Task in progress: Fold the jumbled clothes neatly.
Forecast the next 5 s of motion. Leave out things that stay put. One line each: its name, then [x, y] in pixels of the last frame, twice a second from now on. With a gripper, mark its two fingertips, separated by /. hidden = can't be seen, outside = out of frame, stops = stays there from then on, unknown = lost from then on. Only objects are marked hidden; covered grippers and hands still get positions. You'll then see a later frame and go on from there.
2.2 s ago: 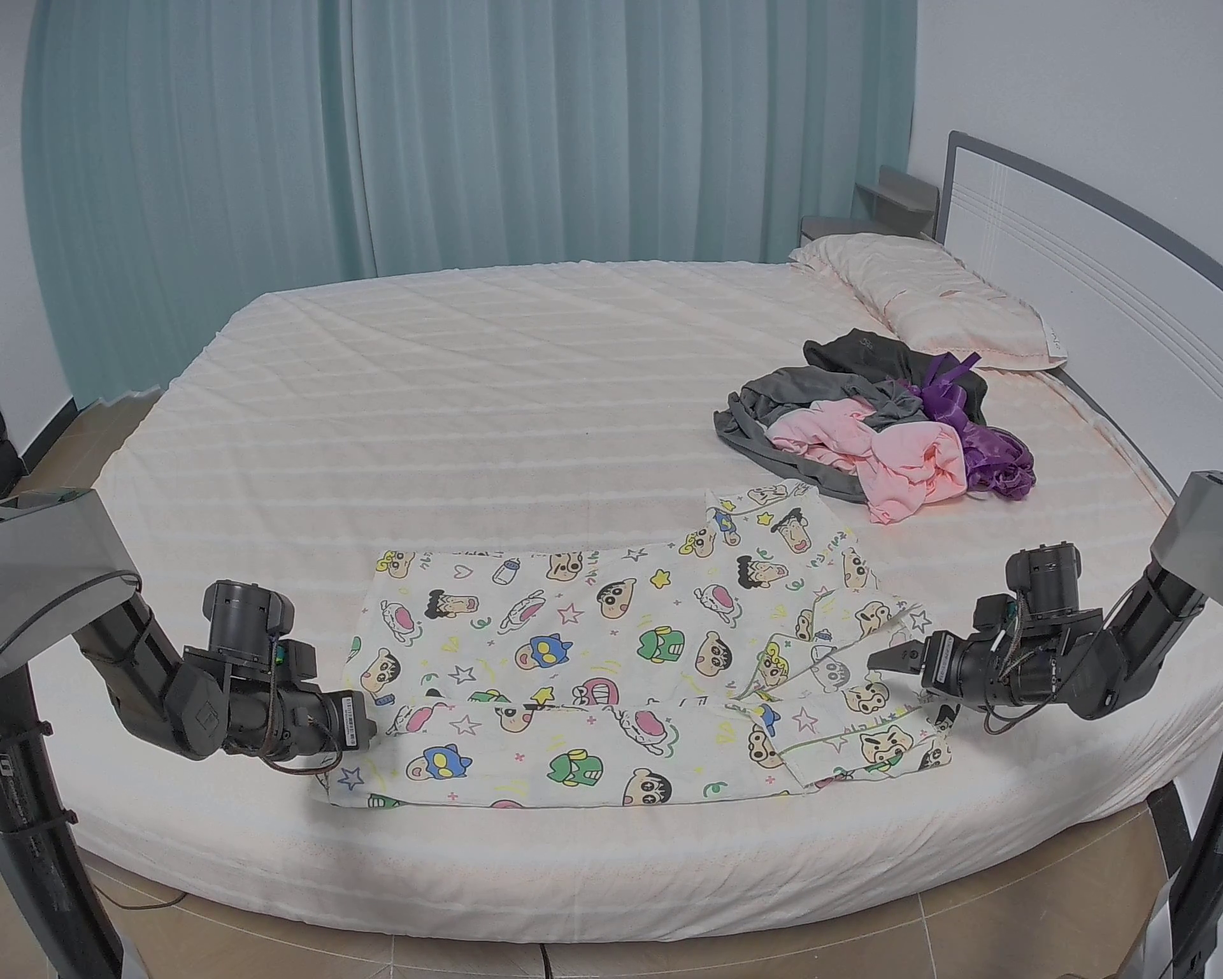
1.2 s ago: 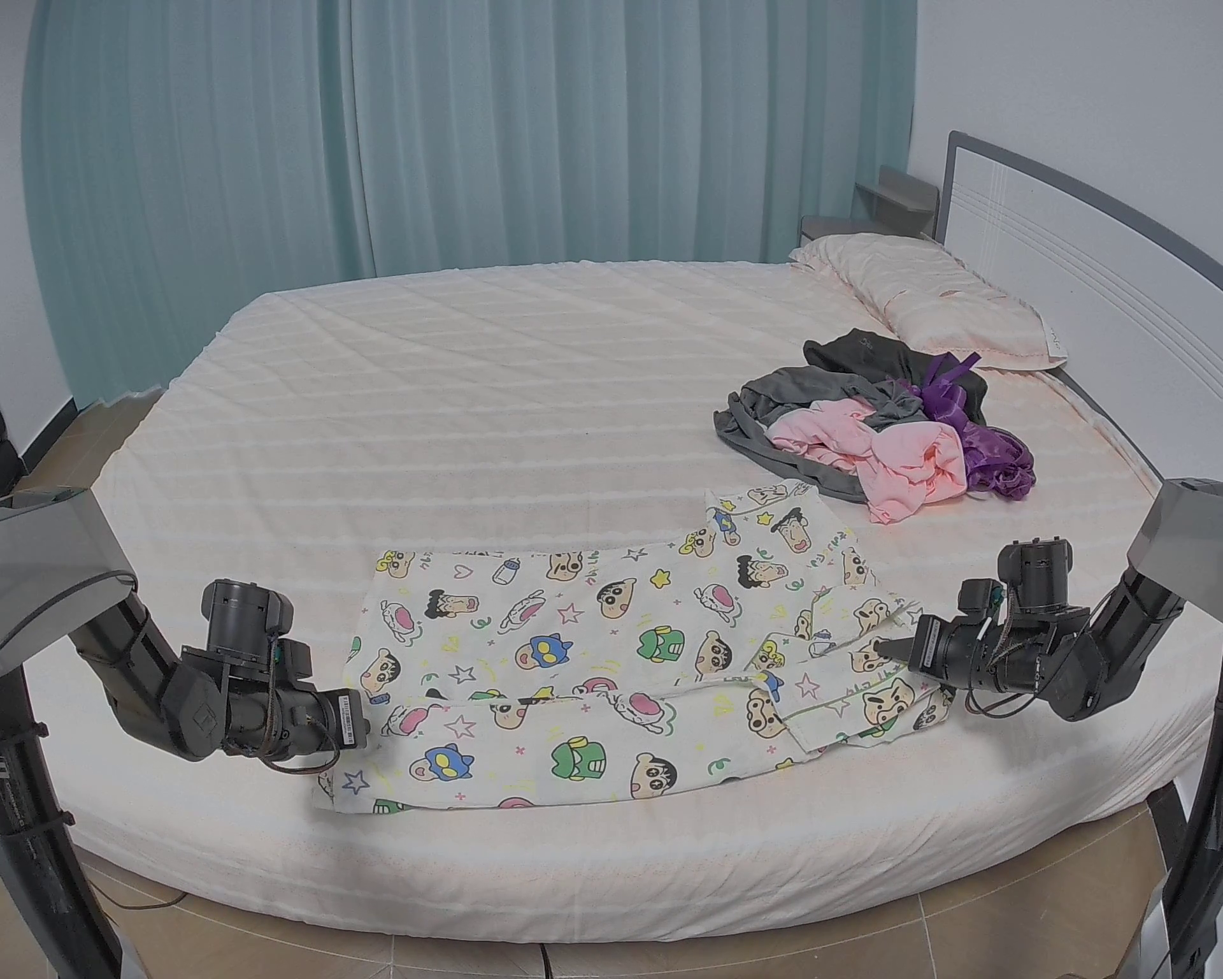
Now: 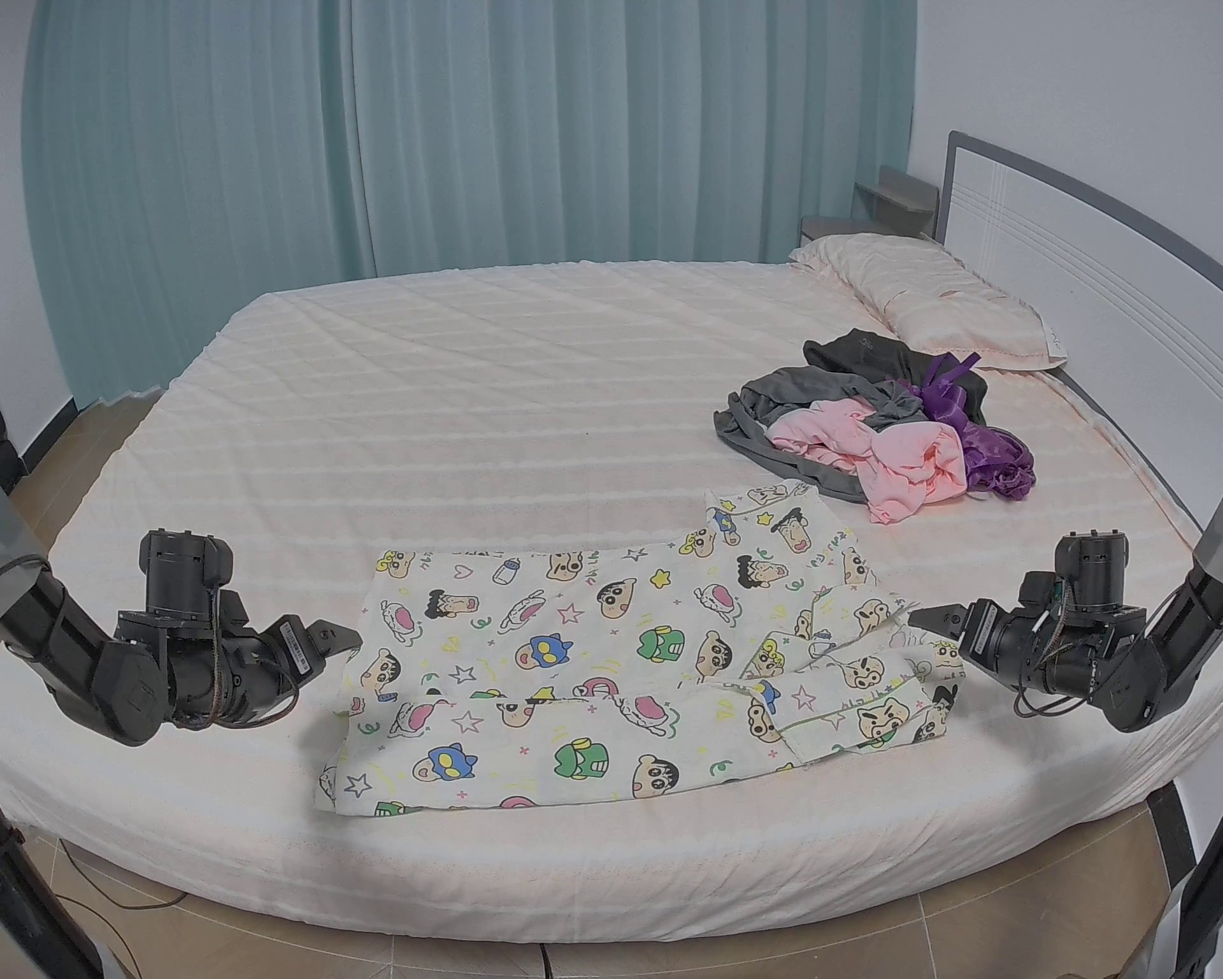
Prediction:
white cartoon-print pajama shirt: [638, 663] [640, 688] [644, 730] [621, 732] [608, 739] stops
robot's left gripper: [290, 689]/[356, 642] [283, 680]/[345, 626] [283, 684]/[346, 630] [281, 681]/[345, 628] [275, 633]/[345, 597] [311, 619]/[375, 595] [326, 630]/[389, 611] [326, 629]/[390, 610] [320, 628]/[384, 608] [314, 615]/[380, 592] [323, 628]/[388, 610]
robot's right gripper: [913, 619]/[965, 654] [922, 618]/[974, 655] [921, 617]/[973, 654] [918, 618]/[971, 654] [907, 625]/[961, 660] [892, 636]/[948, 669] [881, 641]/[938, 672] [875, 640]/[933, 671] [848, 586]/[907, 619] [807, 584]/[869, 615] [808, 593]/[870, 623]

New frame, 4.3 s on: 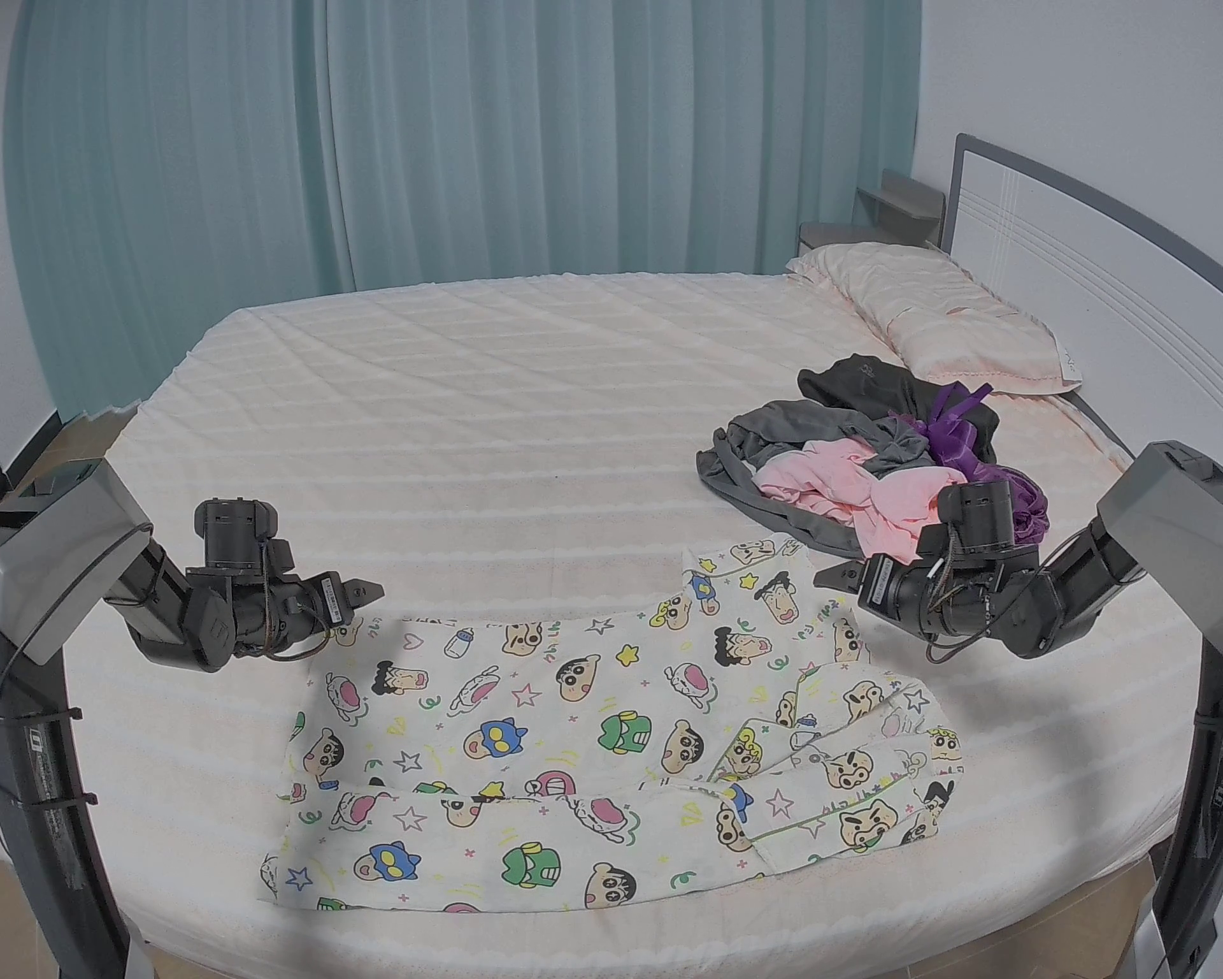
white cartoon-print pajama shirt: [606, 740] [606, 740] [606, 740] [606, 740] [606, 740] [605, 738] [604, 730] [600, 730] [601, 750] [601, 769] [602, 788]
robot's left gripper: [314, 617]/[380, 594] [315, 623]/[381, 605] [351, 624]/[370, 618] [356, 620]/[360, 619] [360, 622]/[364, 621] [356, 621]/[361, 619] [348, 602]/[352, 601] [333, 604]/[338, 603] [329, 625]/[333, 624] [320, 682]/[324, 682] [318, 731]/[323, 731]
robot's right gripper: [817, 580]/[878, 612] [808, 588]/[870, 619] [810, 594]/[870, 624] [805, 571]/[866, 602] [773, 561]/[833, 581] [792, 577]/[796, 578] [814, 542]/[817, 544] [815, 552]/[819, 553] [825, 571]/[828, 573] [844, 634]/[848, 634] [853, 682]/[857, 683]

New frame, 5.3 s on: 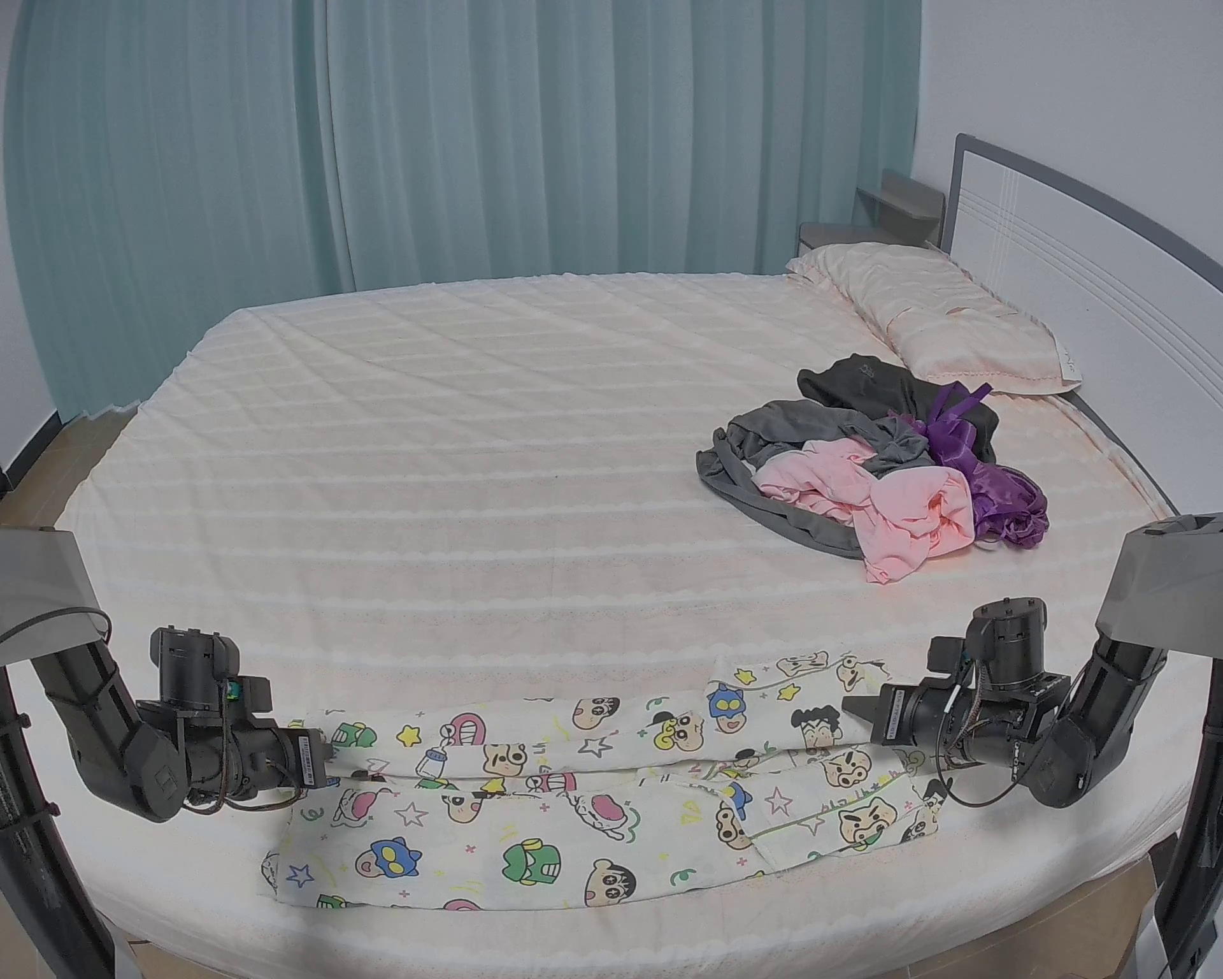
robot's left gripper: [320, 749]/[329, 749] [279, 750]/[350, 735] [271, 755]/[327, 707] [272, 762]/[327, 714] [270, 762]/[325, 714] [270, 762]/[325, 714] [272, 764]/[327, 716] [278, 764]/[331, 713] [270, 722]/[328, 679] [281, 720]/[339, 683] [296, 740]/[340, 721]
robot's right gripper: [846, 699]/[869, 700] [844, 677]/[901, 706] [836, 694]/[893, 724] [850, 711]/[855, 713] [869, 721]/[875, 724] [859, 689]/[918, 719] [777, 642]/[840, 673] [801, 652]/[856, 692] [813, 642]/[866, 685] [803, 651]/[857, 692] [801, 654]/[856, 695]

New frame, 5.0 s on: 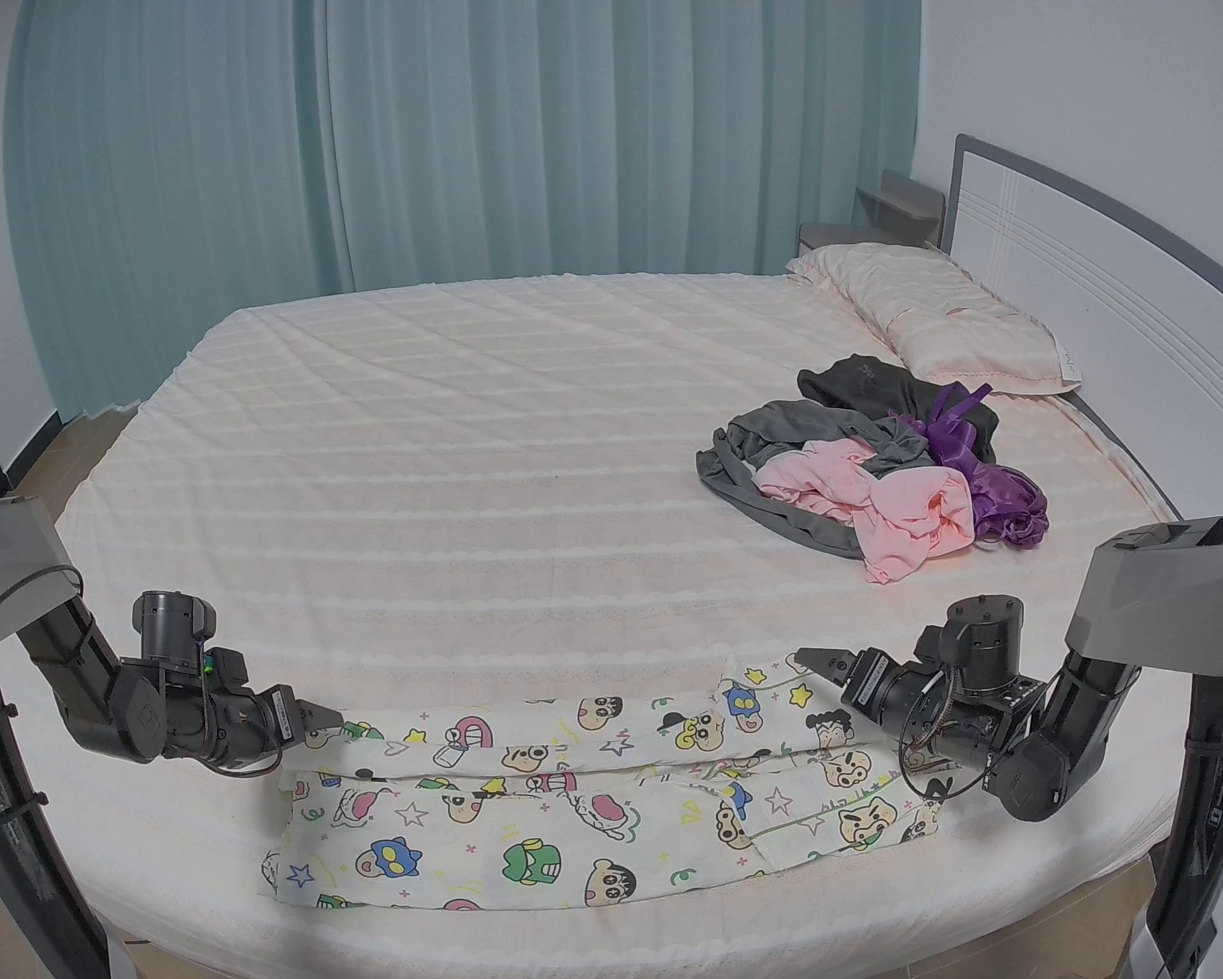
robot's left gripper: [296, 740]/[340, 721] [304, 745]/[308, 744] [271, 768]/[334, 751] [253, 705]/[318, 679] [309, 703]/[378, 668] [346, 773]/[425, 747] [327, 827]/[409, 808] [327, 749]/[406, 718] [434, 732]/[513, 686] [471, 749]/[553, 707] [477, 738]/[560, 696]

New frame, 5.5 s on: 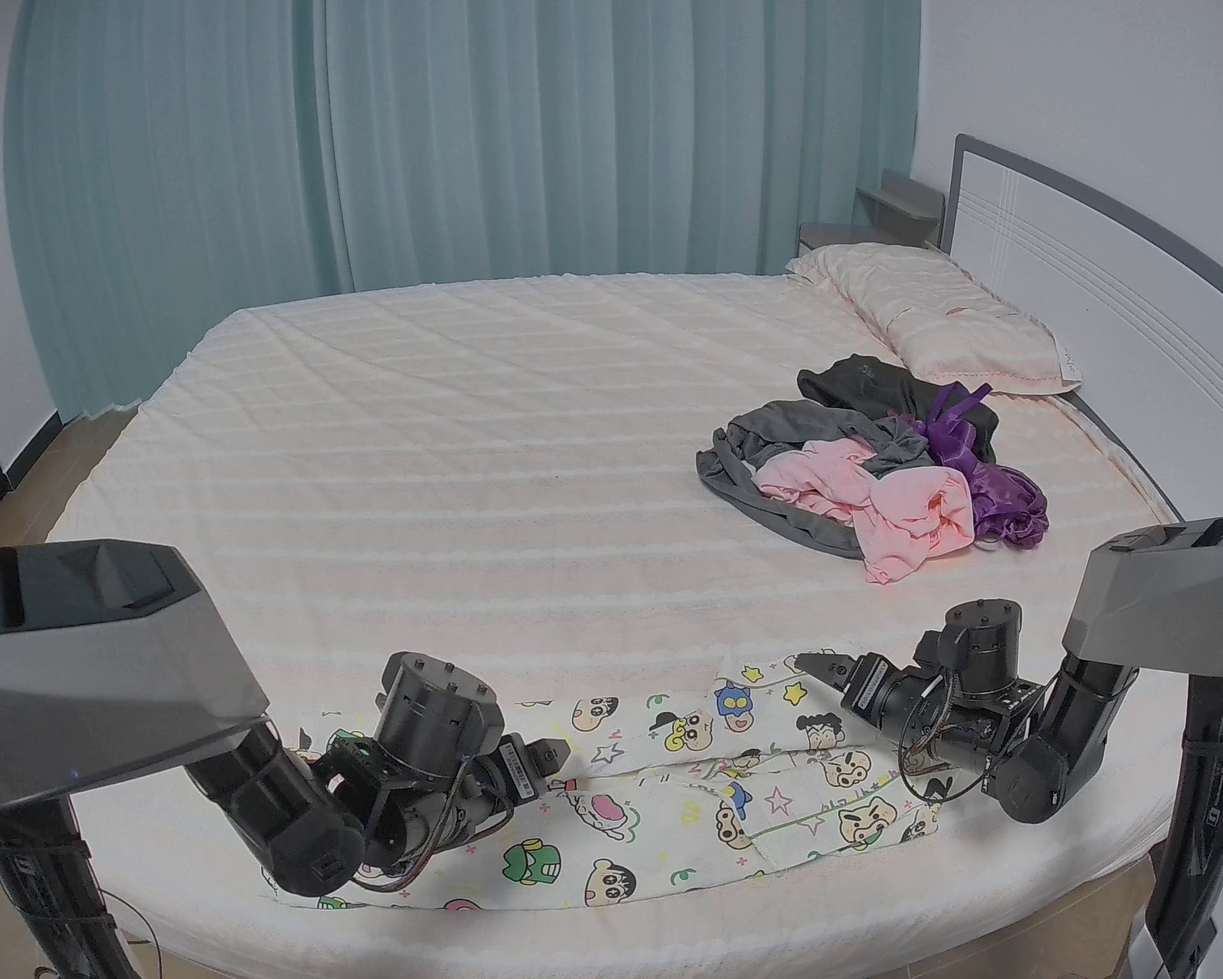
robot's left gripper: [470, 783]/[561, 748] [434, 815]/[529, 784] [367, 741]/[448, 689] [340, 753]/[415, 706] [333, 803]/[410, 758] [323, 836]/[398, 792] [268, 806]/[336, 764] [218, 813]/[282, 793] [239, 813]/[297, 789] [266, 797]/[324, 773] [286, 795]/[343, 765]

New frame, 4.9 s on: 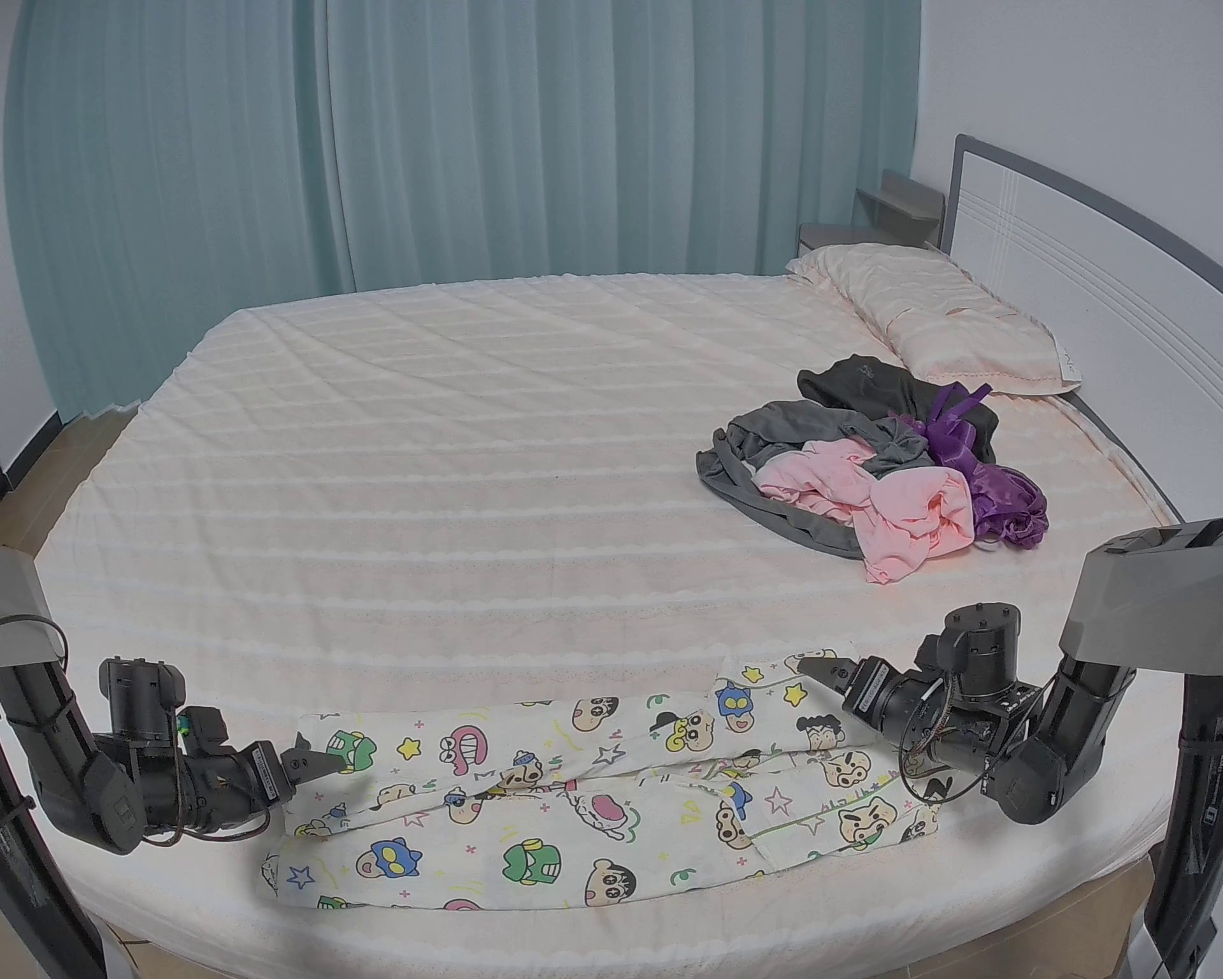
robot's left gripper: [286, 793]/[342, 763] [300, 783]/[317, 774] [299, 765]/[303, 763] [278, 744]/[313, 710] [278, 754]/[325, 709] [294, 733]/[297, 731] [287, 694]/[289, 692] [284, 673]/[287, 671] [283, 671]/[286, 669] [283, 664]/[286, 662] [283, 693]/[298, 680]
robot's right gripper: [804, 663]/[858, 704] [804, 664]/[858, 705] [803, 664]/[858, 705] [804, 665]/[858, 706] [803, 666]/[858, 706] [805, 663]/[860, 704] [830, 648]/[882, 692] [838, 682]/[894, 724] [839, 707]/[857, 720] [866, 702]/[869, 704] [862, 717]/[880, 730]

